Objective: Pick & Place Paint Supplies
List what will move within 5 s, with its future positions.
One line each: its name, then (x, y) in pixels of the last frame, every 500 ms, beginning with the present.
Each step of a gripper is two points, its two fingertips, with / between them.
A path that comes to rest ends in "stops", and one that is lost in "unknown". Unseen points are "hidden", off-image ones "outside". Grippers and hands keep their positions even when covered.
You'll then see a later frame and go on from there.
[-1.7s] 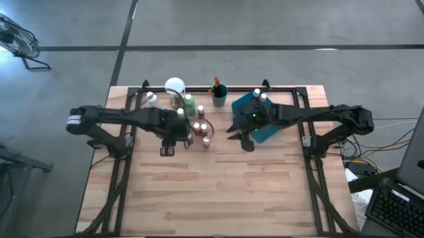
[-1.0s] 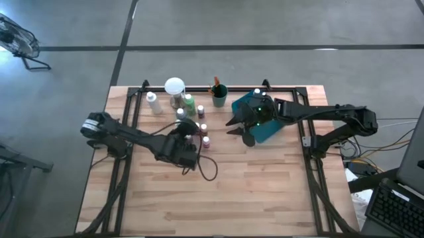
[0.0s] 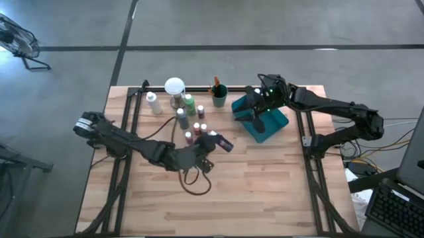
blue paint bottle with white cap: (222, 141) (207, 130) (191, 119) (186, 114) (196, 120) (205, 126) (210, 129) (211, 129) (212, 127) (213, 126) (217, 124)
robot's left gripper: (221, 135)/(218, 137) (212, 131)/(215, 140) (185, 112)/(187, 121) (197, 114)/(199, 121) (205, 122)/(207, 128) (203, 127)/(205, 133) (206, 128)/(207, 134) (207, 126)/(208, 132) stops
robot's right gripper: (234, 119)/(233, 112) (235, 125)/(233, 118) (229, 126)/(227, 119) (228, 126)/(225, 119) (231, 127)/(229, 118) (226, 129)/(224, 120) (217, 132)/(214, 121) (214, 134)/(211, 124) (213, 132)/(210, 125) (212, 130)/(211, 125) (217, 128)/(215, 123)

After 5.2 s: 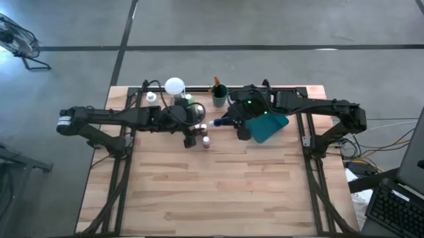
blue paint bottle with white cap: (219, 122) (224, 119) (229, 116) (234, 113) (234, 114) (235, 115) (235, 115) (235, 116) (233, 117) (228, 117) (227, 117)
robot's left gripper: (202, 118)/(204, 128) (209, 114)/(211, 124) (211, 107)/(214, 119) (226, 107)/(229, 121) (229, 106)/(231, 121) (236, 107)/(236, 123) (236, 109)/(236, 121) (236, 109)/(237, 118) (239, 111)/(239, 120) (232, 111)/(233, 118) (230, 113)/(232, 119)
robot's right gripper: (223, 125)/(222, 120) (234, 116)/(234, 110) (235, 115)/(235, 109) (237, 117)/(237, 110) (238, 117)/(238, 110) (238, 119)/(238, 111) (238, 119)/(238, 112) (238, 120)/(238, 112) (238, 125)/(236, 115) (237, 126)/(236, 117) (234, 123)/(233, 112)

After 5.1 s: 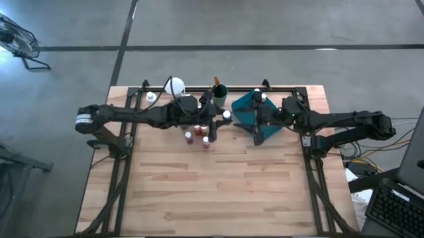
blue paint bottle with white cap: (227, 118) (226, 117) (226, 118) (226, 118) (234, 113) (242, 107) (258, 108) (270, 108) stops
robot's left gripper: (231, 113)/(232, 119) (230, 112)/(231, 119) (229, 112)/(231, 119) (229, 112)/(231, 119) (229, 111)/(230, 121) (220, 106)/(222, 116) (208, 106)/(211, 116) (196, 103)/(200, 113) (193, 101)/(198, 110) (192, 99)/(197, 108) (192, 98)/(197, 107)
robot's right gripper: (234, 123)/(234, 110) (222, 122)/(222, 111) (222, 119)/(222, 112) (222, 118)/(222, 113) (223, 119)/(223, 113) (234, 107)/(236, 102) (255, 101)/(259, 98) (269, 103)/(273, 101) (268, 101)/(272, 99) (268, 101)/(272, 99) (265, 99)/(269, 98)

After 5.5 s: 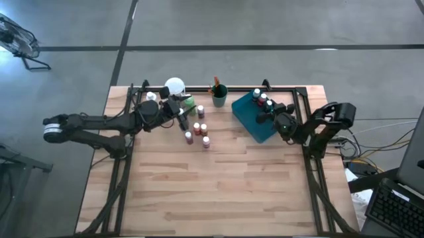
robot's left gripper: (191, 96)/(196, 105) (191, 96)/(196, 105) (191, 96)/(196, 105) (191, 96)/(196, 105) (191, 96)/(196, 105) (191, 96)/(196, 105) (192, 97)/(196, 106) (192, 106)/(195, 116) (184, 108)/(186, 118) (178, 105)/(181, 115) (169, 97)/(174, 105)
robot's right gripper: (265, 101)/(269, 100) (265, 102)/(269, 101) (264, 102)/(270, 101) (264, 102)/(269, 101) (263, 102)/(271, 100) (262, 101)/(271, 98) (263, 93)/(270, 89) (249, 99)/(250, 94) (250, 107)/(250, 107) (255, 110)/(255, 110) (255, 108)/(255, 108)

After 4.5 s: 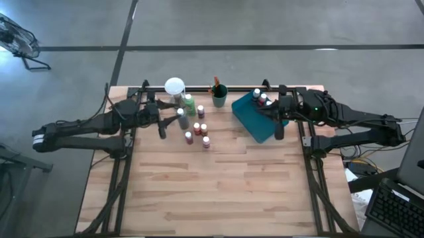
robot's left gripper: (178, 105)/(181, 115) (169, 97)/(174, 105) (168, 110)/(171, 119) (184, 130)/(184, 138) (186, 132)/(184, 141) (188, 131)/(186, 140) (188, 130)/(186, 138) (183, 131)/(185, 139) (179, 138)/(182, 145) (180, 134)/(183, 141) (183, 135)/(186, 143)

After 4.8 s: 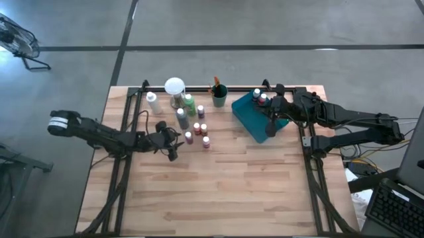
small purple paint bottle with white cap: (189, 138) (189, 138) (190, 138) (191, 137) (190, 137) (193, 134) (197, 130) (212, 131) (215, 131) stops
robot's left gripper: (181, 135)/(184, 142) (186, 136)/(188, 143) (191, 134)/(194, 141) (192, 133)/(196, 141) (192, 134)/(194, 139) (192, 134)/(194, 139) (199, 128)/(201, 133) (213, 128)/(213, 134) (214, 126)/(214, 132) (216, 128)/(216, 134) (217, 129)/(217, 134)
robot's right gripper: (252, 107)/(252, 107) (252, 107)/(252, 107) (252, 106)/(252, 106) (252, 106)/(252, 106) (252, 106)/(252, 106) (250, 108)/(250, 108) (239, 119)/(239, 113) (227, 130)/(227, 122) (221, 135)/(221, 126) (219, 134)/(218, 126) (218, 133)/(217, 124)

